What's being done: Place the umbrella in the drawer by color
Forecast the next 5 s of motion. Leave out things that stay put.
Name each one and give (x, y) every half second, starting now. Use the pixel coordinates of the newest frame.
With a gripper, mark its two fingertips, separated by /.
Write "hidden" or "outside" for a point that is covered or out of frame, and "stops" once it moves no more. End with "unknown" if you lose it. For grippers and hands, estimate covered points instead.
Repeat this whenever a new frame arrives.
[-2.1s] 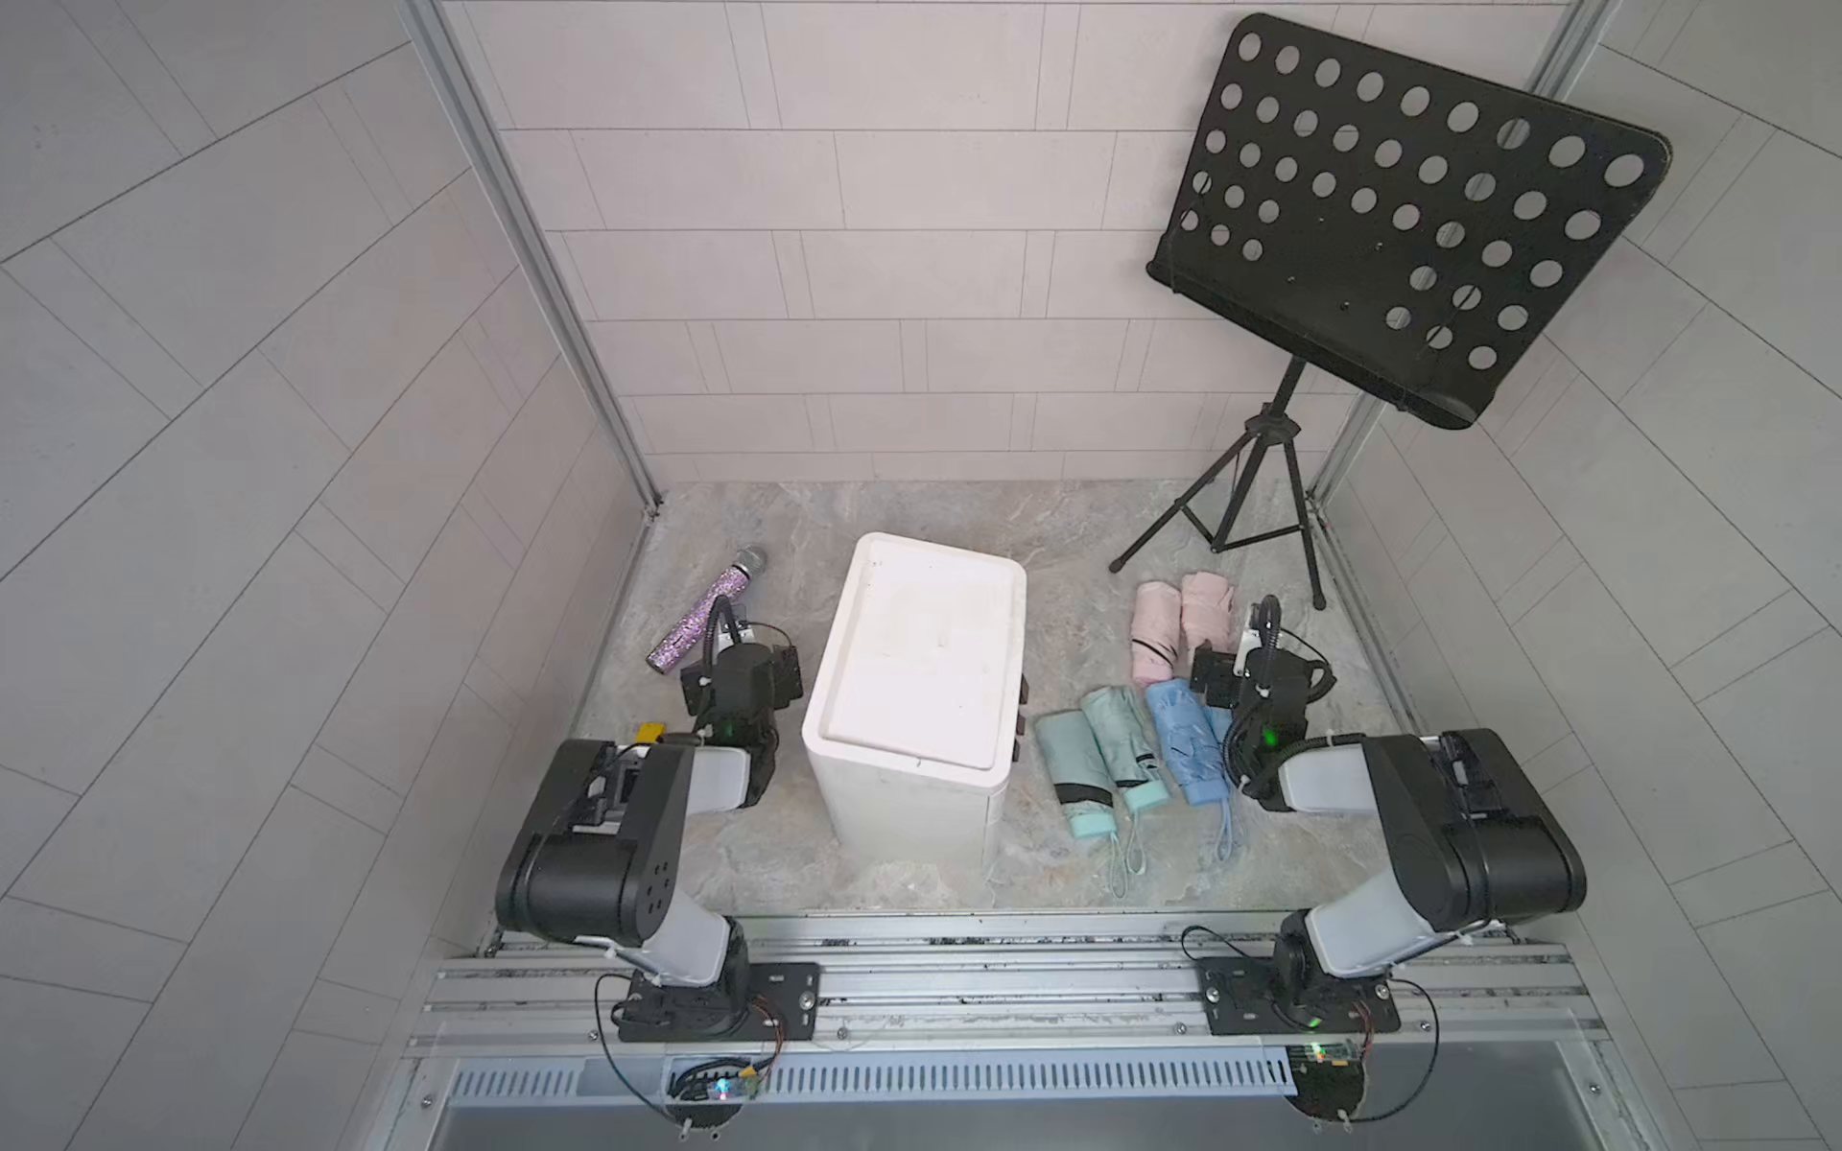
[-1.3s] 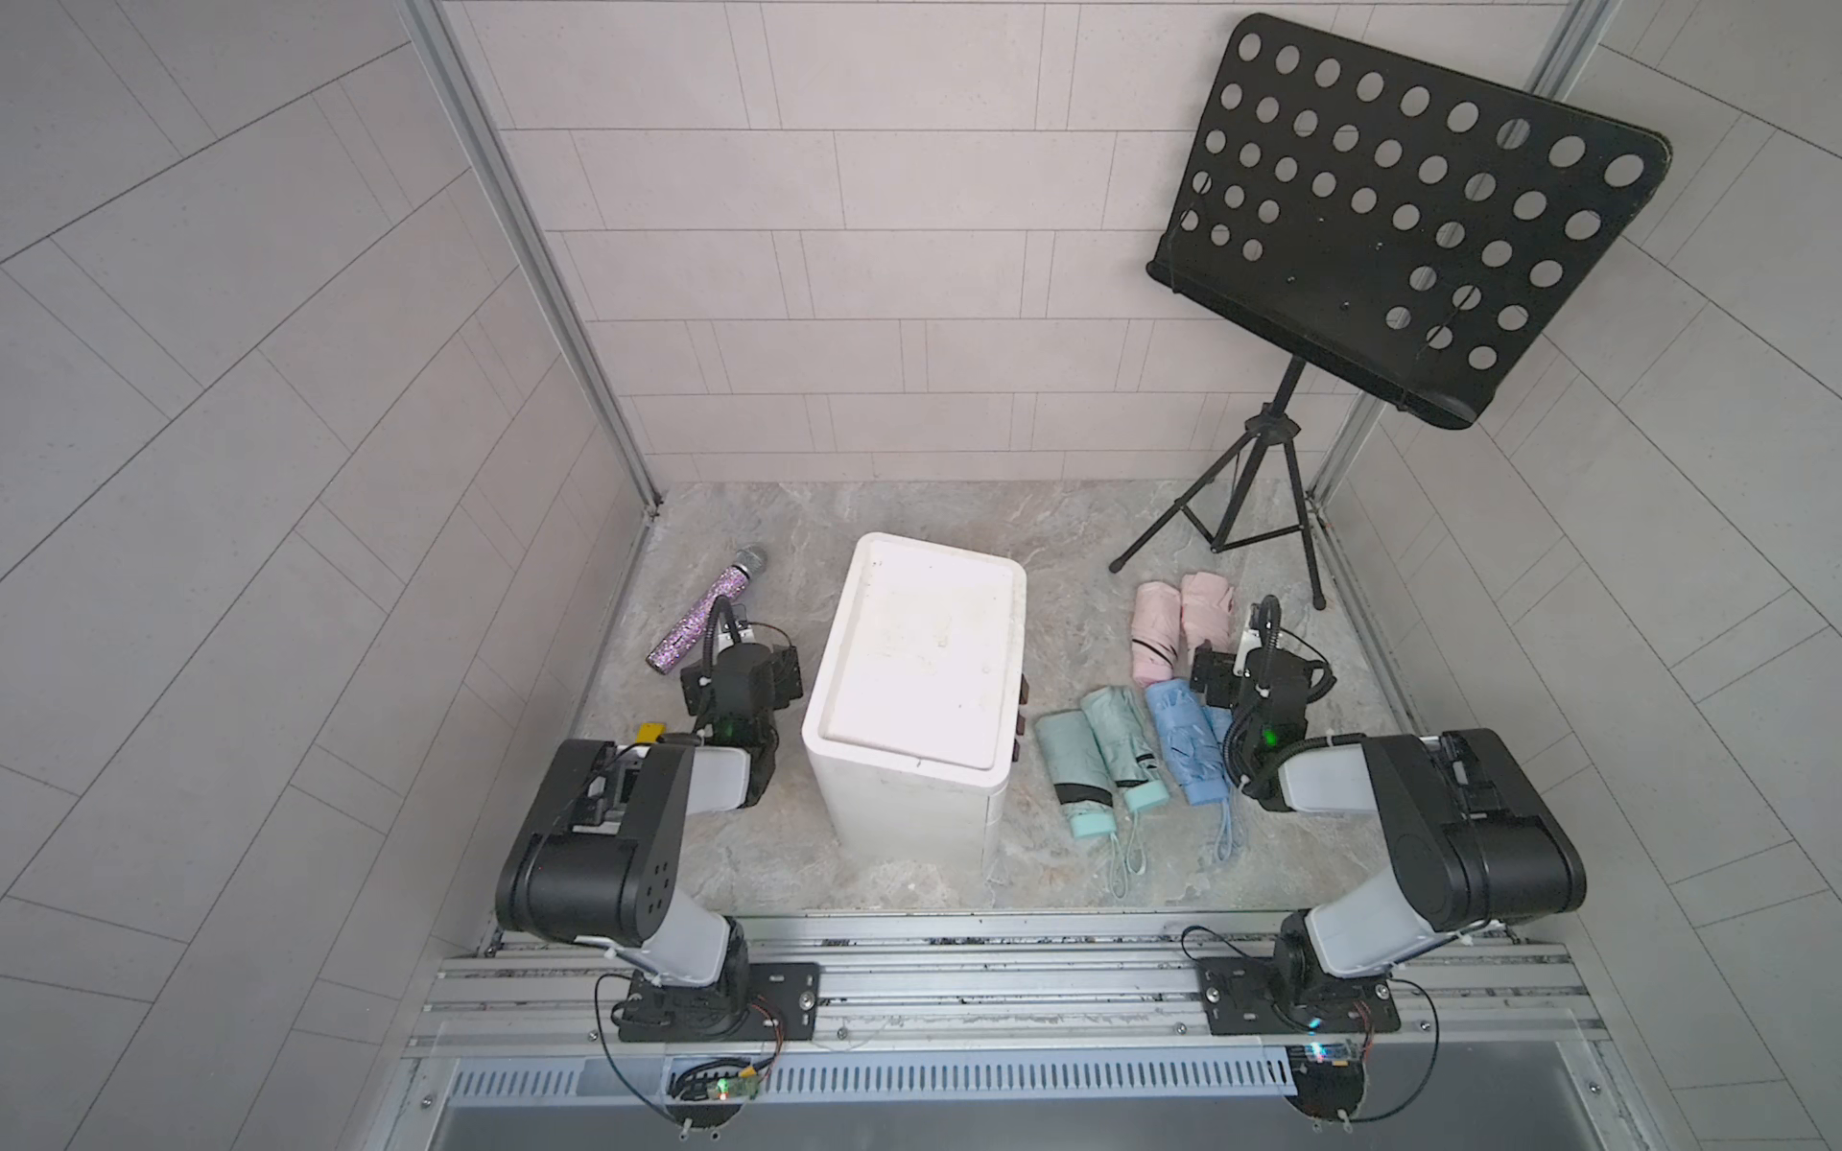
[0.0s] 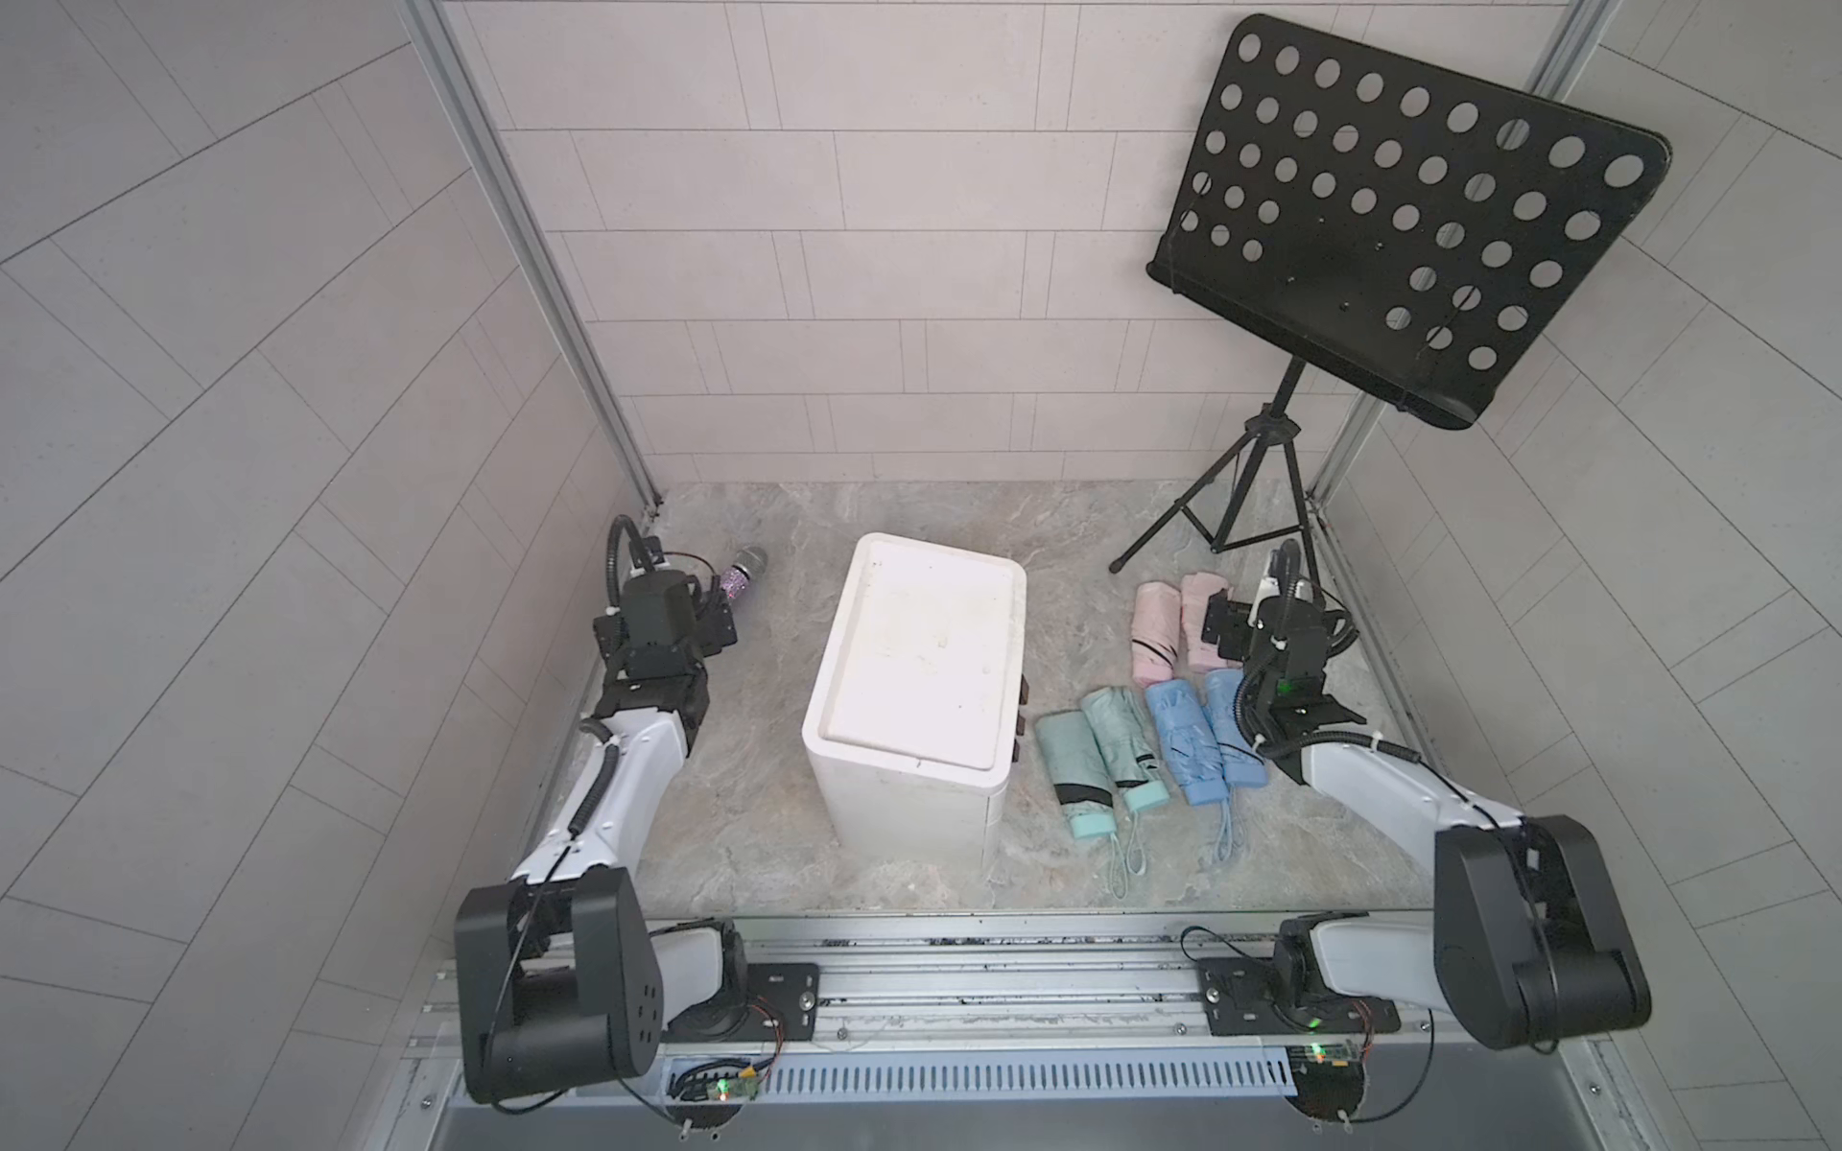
white plastic drawer unit: (915, 699) (915, 699) (915, 699) (915, 699) (915, 699) (889, 693) (884, 670) (910, 607) (918, 587) stops
left gripper: (725, 604)/(717, 593) (737, 554)/(736, 526) (795, 592)/(799, 562) (822, 622)/(827, 595) (820, 633)/(823, 607) (815, 653)/(823, 624) (800, 647)/(806, 622) (789, 656)/(797, 630) (794, 616)/(803, 590) (819, 589)/(828, 564) (843, 563)/(854, 539)
right gripper: (1209, 613)/(1217, 599) (1115, 611)/(1100, 579) (1028, 604)/(1005, 574) (970, 595)/(948, 569) (932, 584)/(912, 564) (927, 573)/(907, 555) (924, 555)/(907, 541) (958, 504)/(944, 486) (967, 495)/(950, 472) (974, 528)/(956, 505) (980, 561)/(963, 538)

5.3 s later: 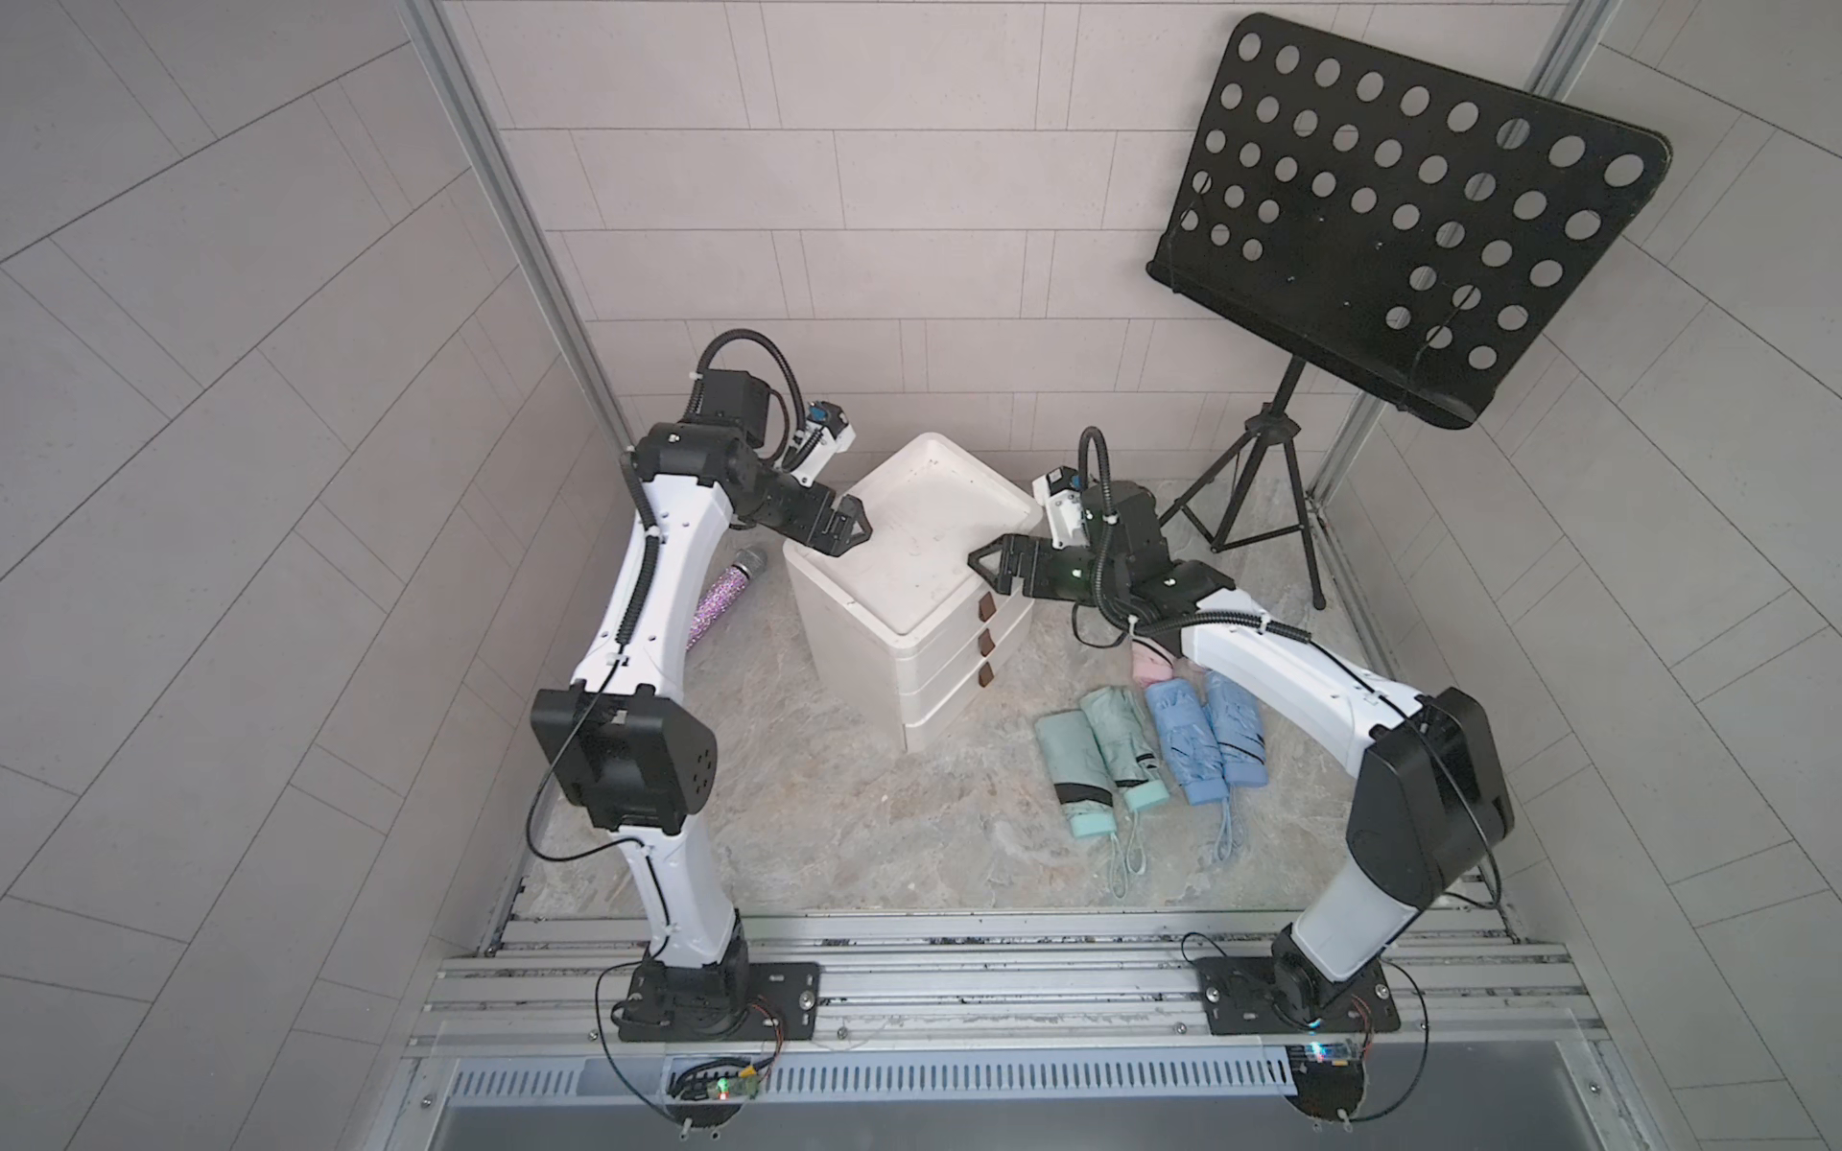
left gripper: (858, 547)/(869, 524) (839, 541)/(849, 520) (840, 536)/(849, 518) (844, 536)/(853, 519) (842, 537)/(849, 521) (839, 538)/(845, 523) (832, 538)/(838, 524) (833, 538)/(839, 527) (835, 536)/(840, 524) (820, 525)/(826, 514) (809, 518)/(815, 506)
right gripper: (984, 581)/(967, 558) (991, 592)/(973, 564) (988, 601)/(972, 577) (983, 602)/(970, 584) (980, 598)/(970, 584) (977, 594)/(970, 584) (985, 601)/(980, 593) (1005, 625)/(999, 616) (1020, 628)/(1014, 619) stops

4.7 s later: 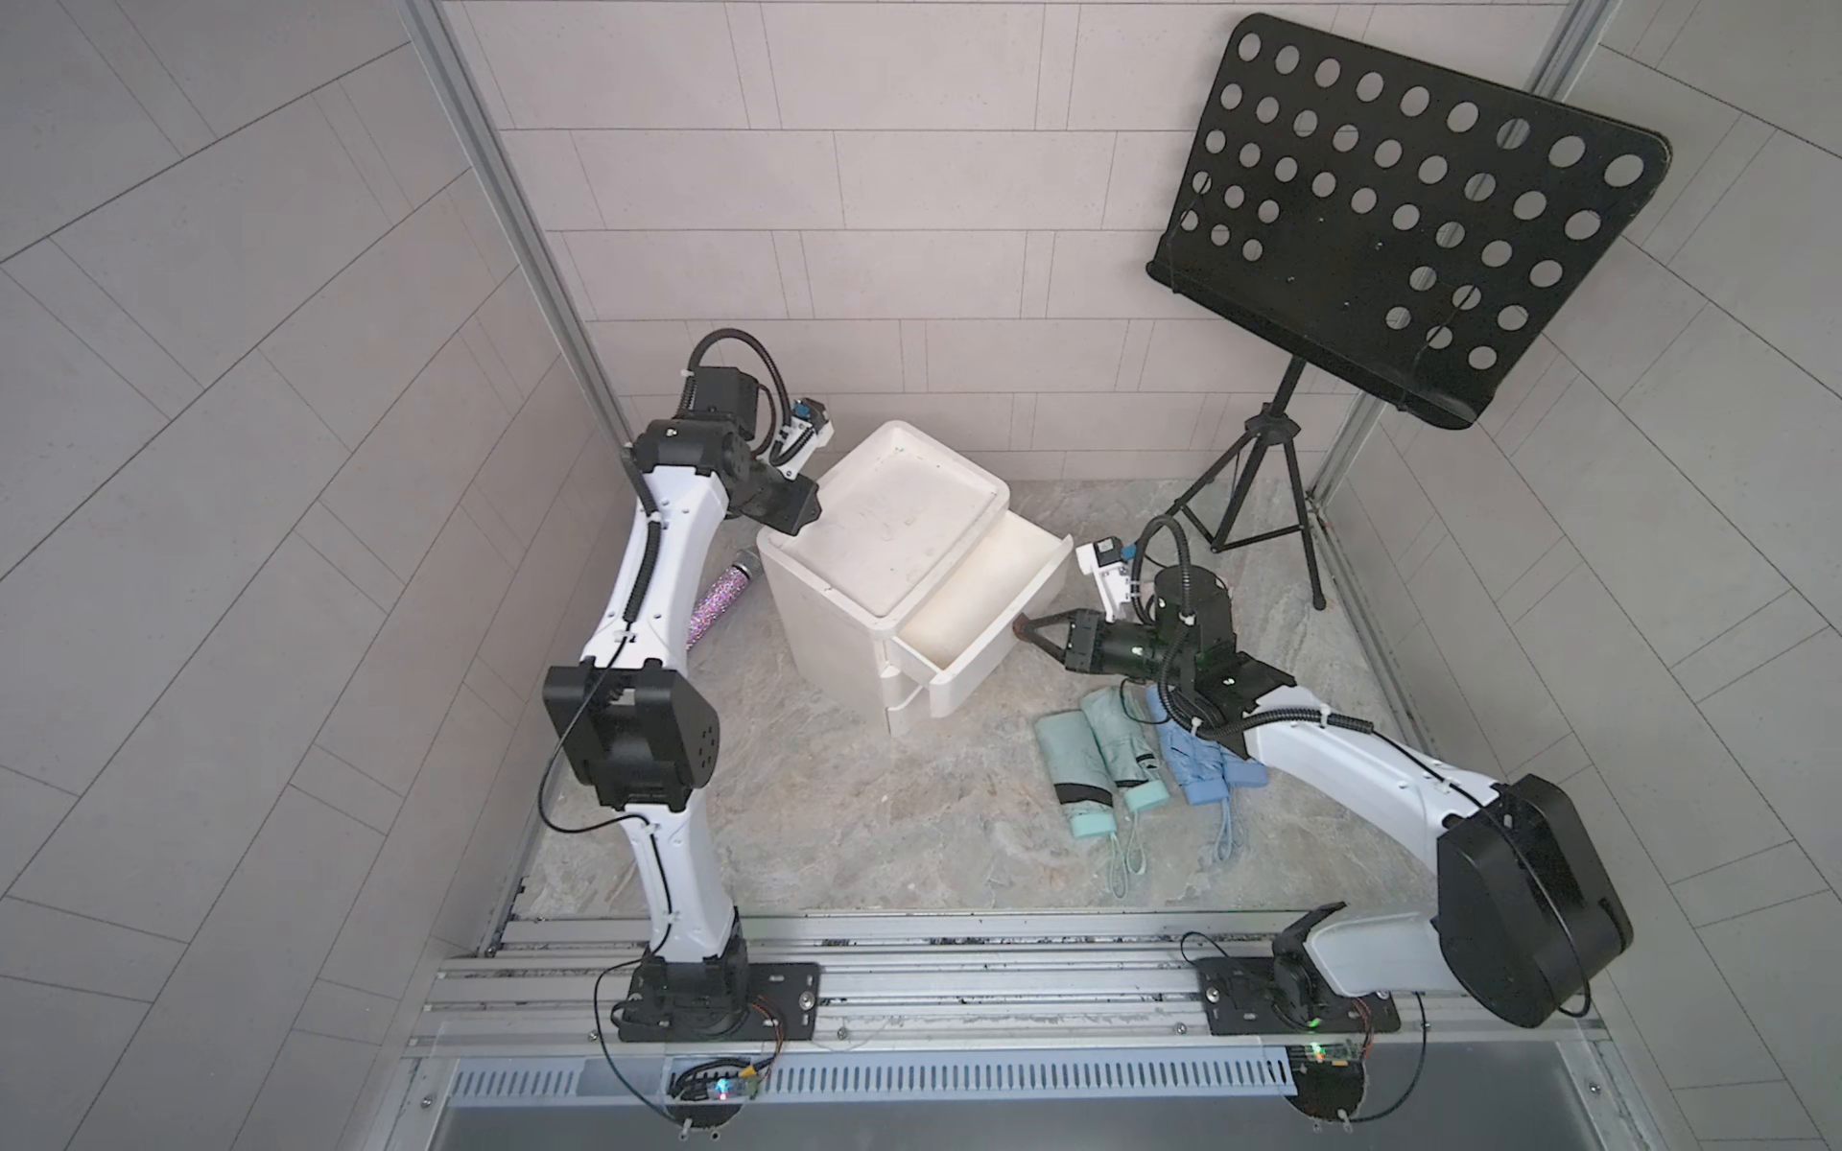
mint umbrella with black band: (1076, 774) (1076, 774) (1076, 774) (1076, 774) (1076, 774) (1076, 774) (1076, 774) (1076, 774) (1076, 774) (1087, 746) (1098, 719)
left gripper: (815, 521)/(820, 509) (808, 517)/(813, 505) (804, 504)/(809, 488) (801, 475)/(804, 448) (817, 551)/(823, 528) (839, 653)/(847, 637) (847, 685)/(856, 671) (851, 699)/(861, 687) (855, 714)/(866, 702) (855, 699)/(866, 685) (855, 685)/(866, 669)
right gripper: (1025, 630)/(1019, 622) (1029, 635)/(1023, 627) (1029, 645)/(1022, 633) (1025, 659)/(1015, 640) (1048, 699)/(1033, 676) (1076, 745)/(1057, 719) (1072, 762)/(1073, 740) (1060, 772)/(1086, 756) (1048, 783)/(1099, 771) (1058, 755)/(1110, 748) (1069, 728)/(1121, 726)

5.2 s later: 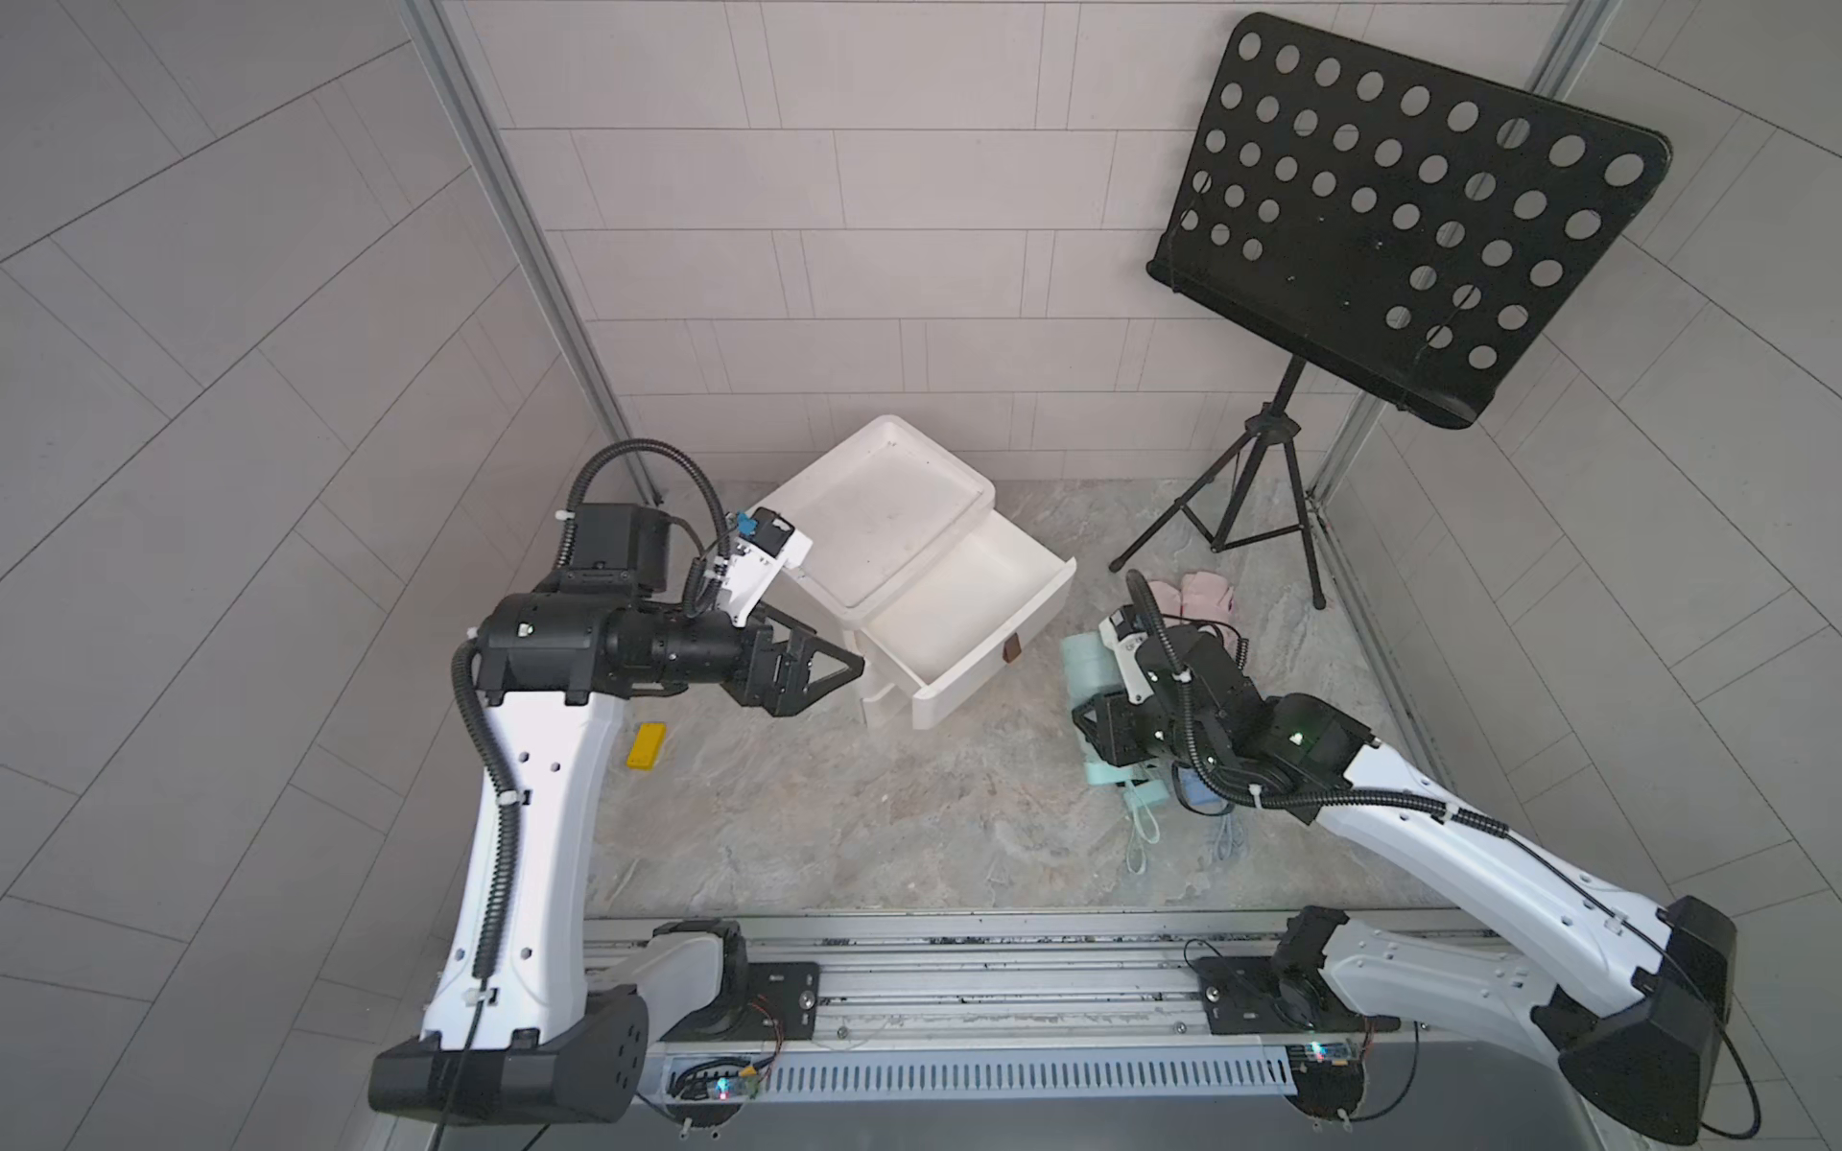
mint umbrella with black band: (1102, 708) (1016, 670) (944, 636) (934, 632) (927, 625) (931, 619) (941, 627) (941, 633) (966, 578) (982, 559) (988, 559)
left gripper: (855, 679)/(866, 662) (895, 638)/(913, 619) (927, 604)/(950, 584) (928, 599)/(948, 581) (931, 591)/(947, 574) (935, 582)/(951, 565) (940, 586)/(961, 568) (938, 590)/(970, 570) (889, 569)/(906, 547) (867, 563)/(878, 542) (865, 568)/(876, 548)
right gripper: (1074, 716)/(1125, 716) (1003, 689)/(1010, 678) (944, 665)/(915, 645) (934, 666)/(901, 643) (945, 648)/(915, 624) (967, 619)/(948, 599) (935, 637)/(919, 621) (927, 642)/(912, 627) (949, 588)/(935, 568) (974, 570)/(955, 545) (994, 572)/(969, 542)

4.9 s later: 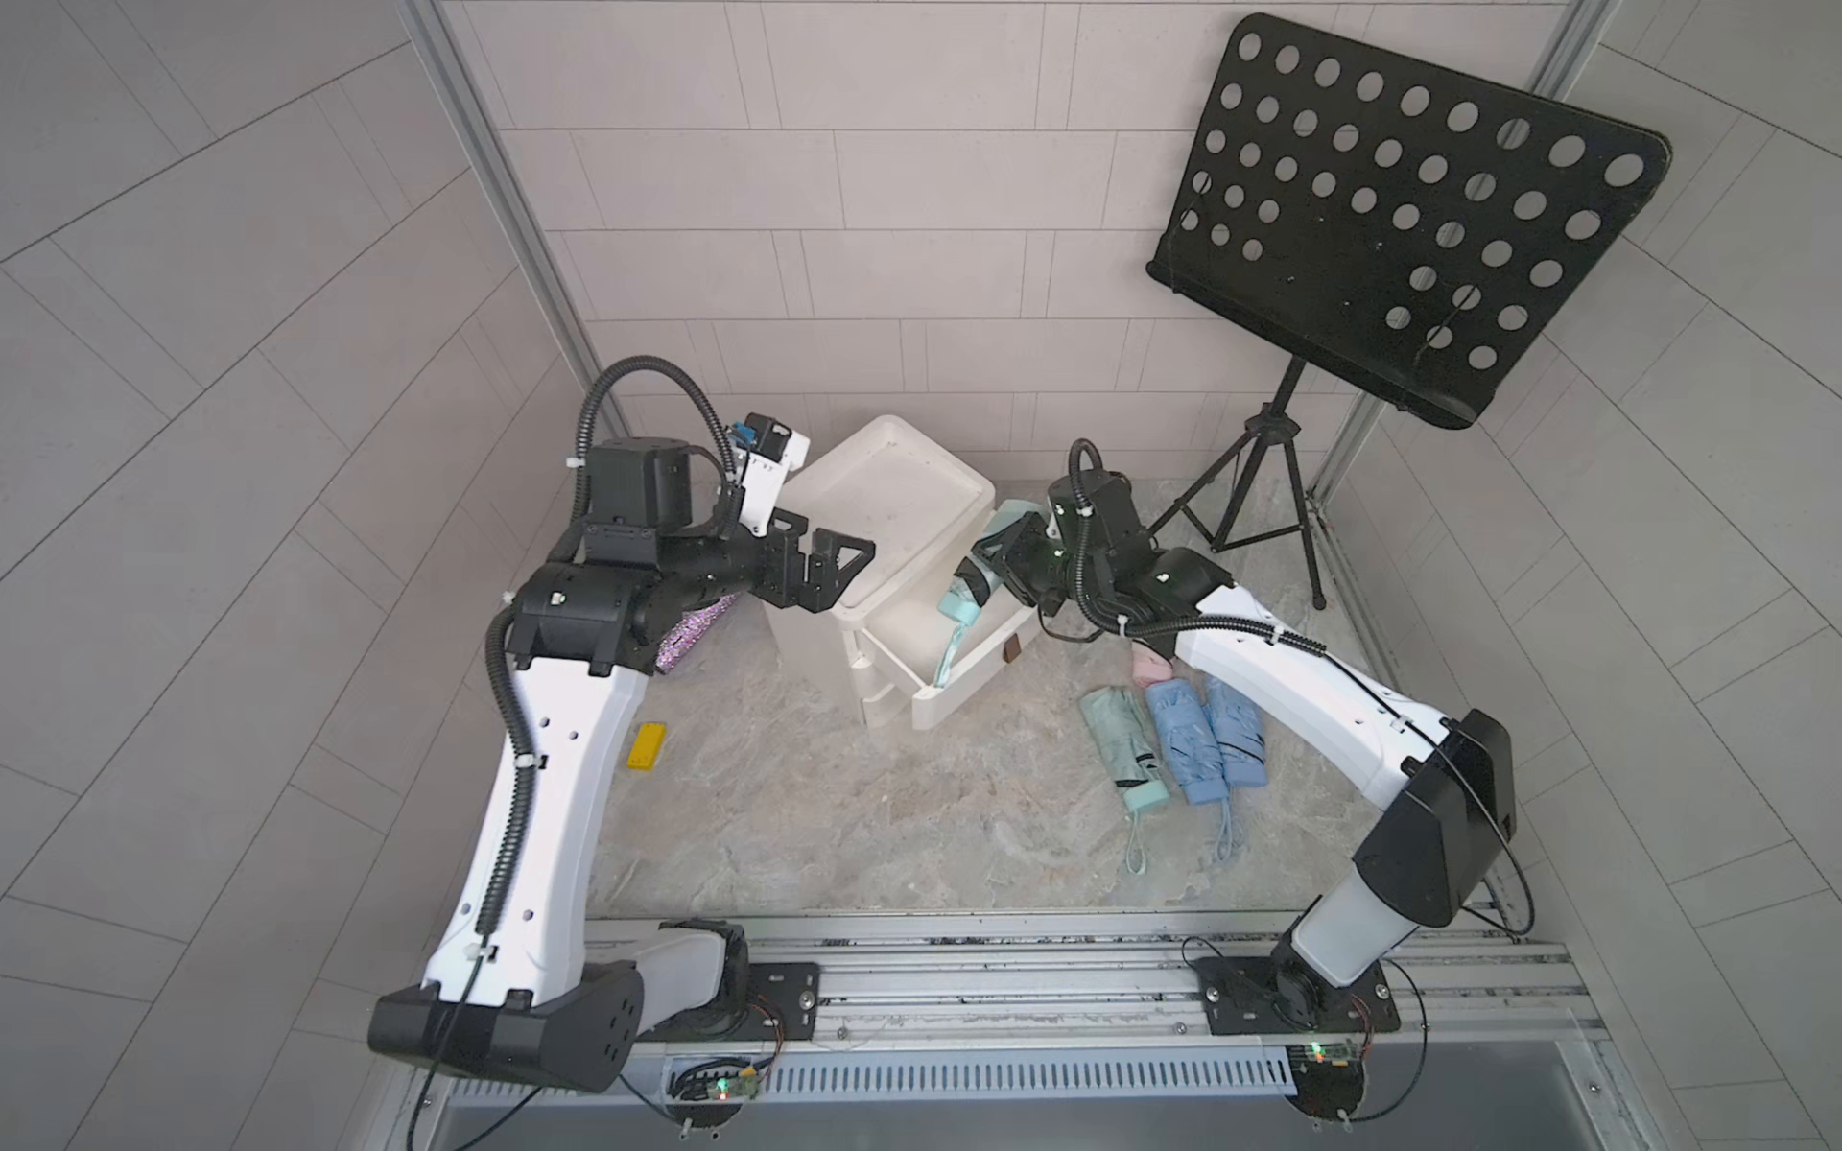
mint umbrella with black band: (990, 564) (963, 575) (949, 593) (970, 622) stops
left gripper: (864, 567)/(875, 547) (866, 570)/(878, 550) (866, 568)/(878, 548) (866, 567)/(878, 547) (902, 628)/(917, 614) (936, 686)/(953, 678) (941, 709)/(957, 704) stops
right gripper: (996, 575)/(970, 547) (969, 584)/(946, 554) (958, 587)/(926, 547) (961, 575)/(930, 532) (1037, 610)/(1011, 573) (1109, 646)/(1088, 614) (1114, 708)/(1096, 668) (1120, 735)/(1092, 703) (1129, 732)/(1082, 720) (1137, 732)/(1088, 732) (1141, 723)/(1101, 719)

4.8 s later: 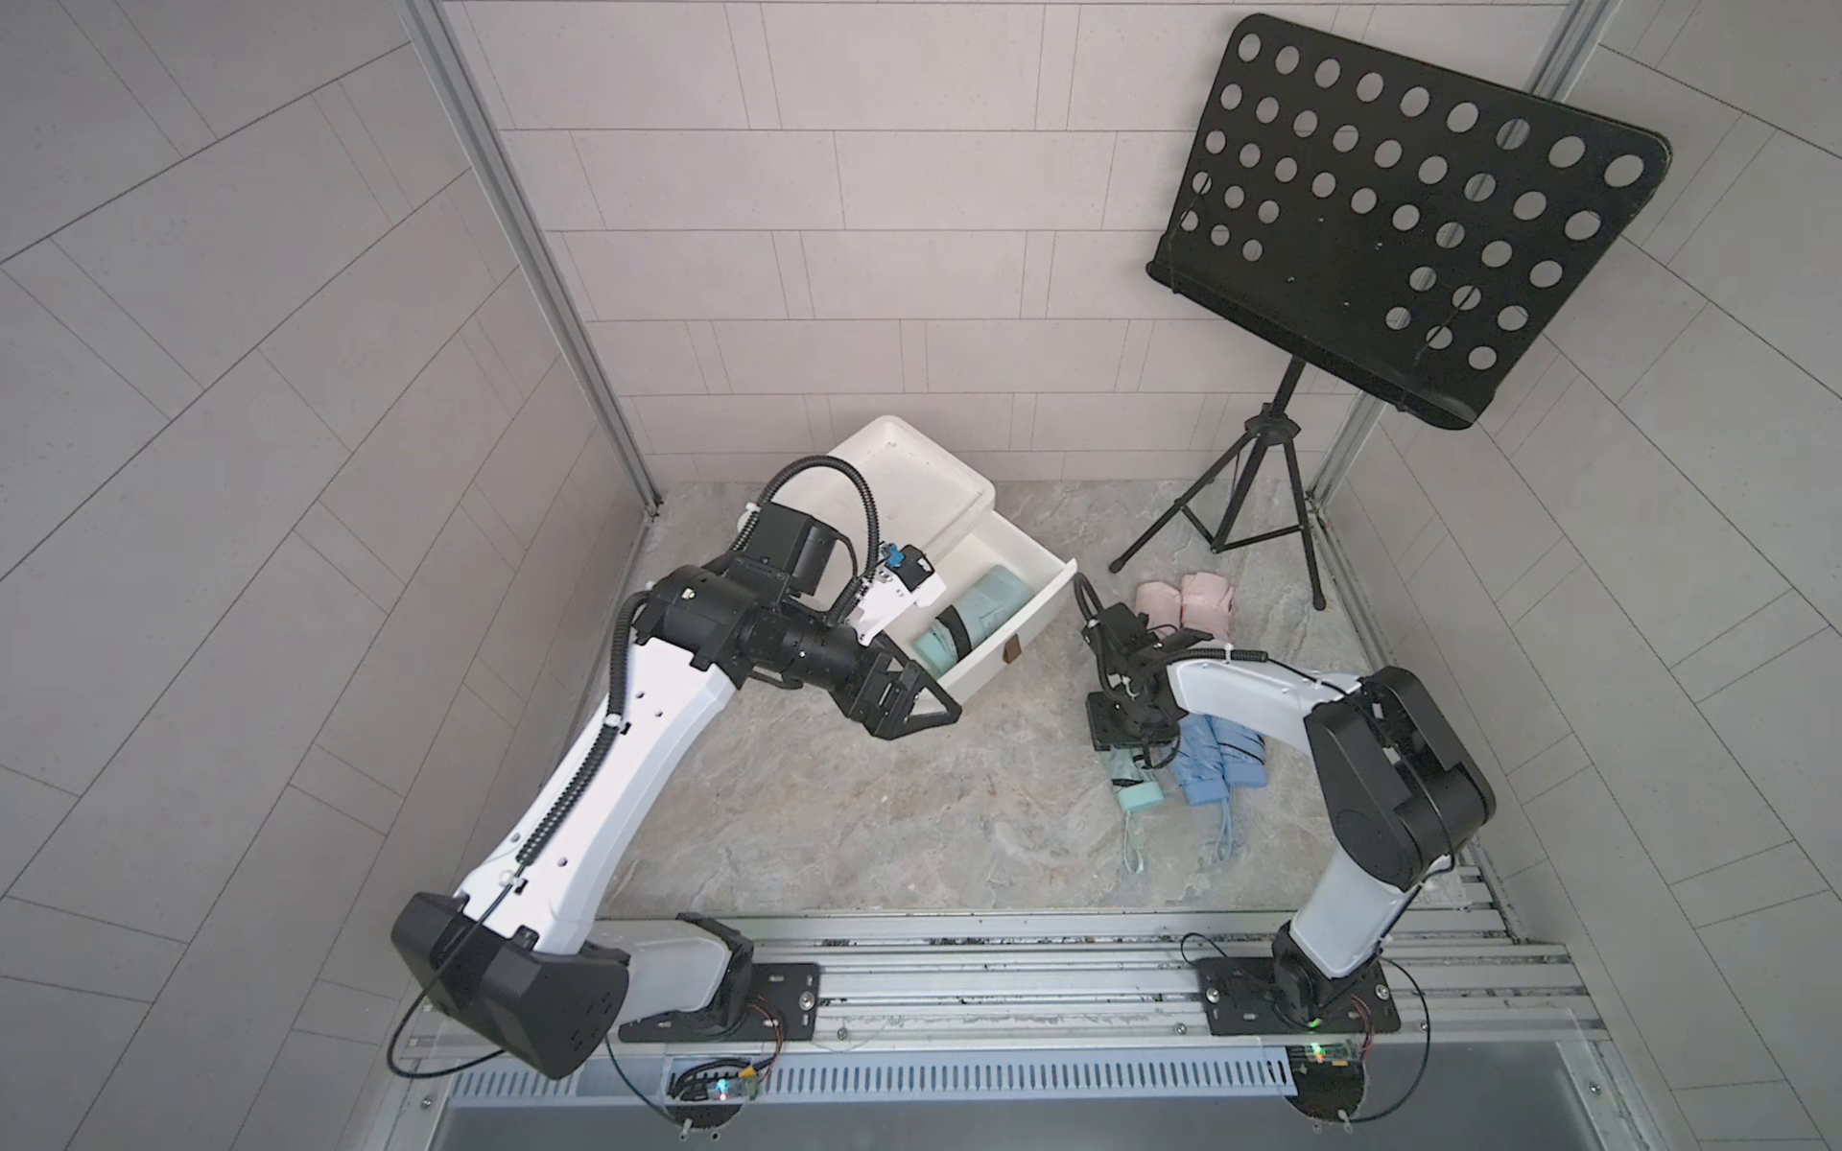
mint folded umbrella: (1125, 748) (1137, 714) (1082, 599) (952, 554) (908, 529) (893, 539) (884, 536) stops
left gripper: (944, 719)/(958, 716) (941, 705)/(956, 699) (918, 610)/(935, 596) (929, 599)/(946, 582) (923, 592)/(940, 574) (911, 589)/(924, 570) stops
right gripper: (1140, 734)/(1097, 737) (1143, 711)/(1105, 699) (1062, 599)/(1045, 578) (932, 555)/(918, 535) (888, 531)/(874, 511) (873, 537)/(858, 516) (882, 546)/(863, 521) (960, 554)/(945, 534) (953, 542)/(939, 522) (927, 519)/(912, 499) (887, 512)/(872, 492)

